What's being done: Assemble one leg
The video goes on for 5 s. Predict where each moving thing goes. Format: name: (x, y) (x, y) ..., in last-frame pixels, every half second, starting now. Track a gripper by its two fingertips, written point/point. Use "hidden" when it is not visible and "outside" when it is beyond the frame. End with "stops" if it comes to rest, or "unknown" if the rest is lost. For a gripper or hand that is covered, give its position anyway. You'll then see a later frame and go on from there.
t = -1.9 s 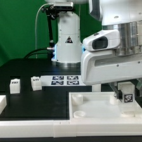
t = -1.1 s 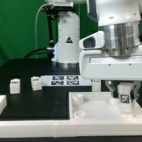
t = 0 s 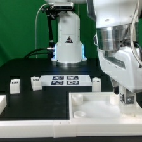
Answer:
gripper: (120, 95)/(126, 100) (117, 93)/(138, 100) (114, 95)/(141, 97) (113, 97)/(140, 94) (120, 96)/(132, 95) (120, 95)/(131, 97) (123, 94)/(128, 98) (126, 94)/(127, 99) (124, 91)/(134, 101) (119, 93)/outside (117, 96)/outside

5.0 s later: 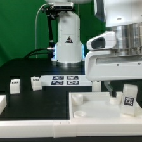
white table leg with marker tags: (129, 100) (129, 100) (128, 100) (127, 100) (128, 99) (128, 99) (128, 99) (128, 99) (128, 99) (126, 100) (125, 100)
gripper: (117, 96)/outside (121, 97)/(139, 96) (122, 97)/(135, 96) (124, 95)/(134, 98) (130, 95)/(134, 99) (127, 93)/(139, 102) (119, 96)/outside (116, 101)/outside (120, 101)/(137, 99) (120, 100)/(132, 100) (123, 99)/(131, 102)

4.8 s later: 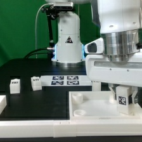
white table leg with marker tags: (125, 100) (126, 100) (127, 100) (128, 100) (128, 100) (128, 100) (128, 100) (126, 100) (128, 101) stops
gripper: (121, 100)/(131, 102) (125, 99)/(130, 103) (123, 97)/(131, 105) (117, 98)/(140, 103) (117, 99)/outside (115, 101)/(141, 99) (122, 100)/(134, 99) (120, 99)/(131, 101) (126, 98)/(130, 102) (126, 97)/(132, 104) (120, 96)/(141, 102)

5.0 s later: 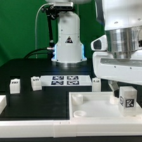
white table leg with marker tags: (128, 101) (128, 101) (128, 101) (128, 101) (126, 101) (128, 102) (128, 102) (128, 102) (128, 102) (127, 102) (125, 102)
gripper: (120, 96)/(141, 102) (116, 99)/outside (114, 101)/(141, 98) (121, 100)/(133, 99) (121, 98)/(133, 100) (123, 97)/(131, 101) (122, 96)/(133, 102) (115, 97)/(141, 101) (114, 99)/(141, 98) (116, 100)/(136, 97) (120, 99)/(133, 98)

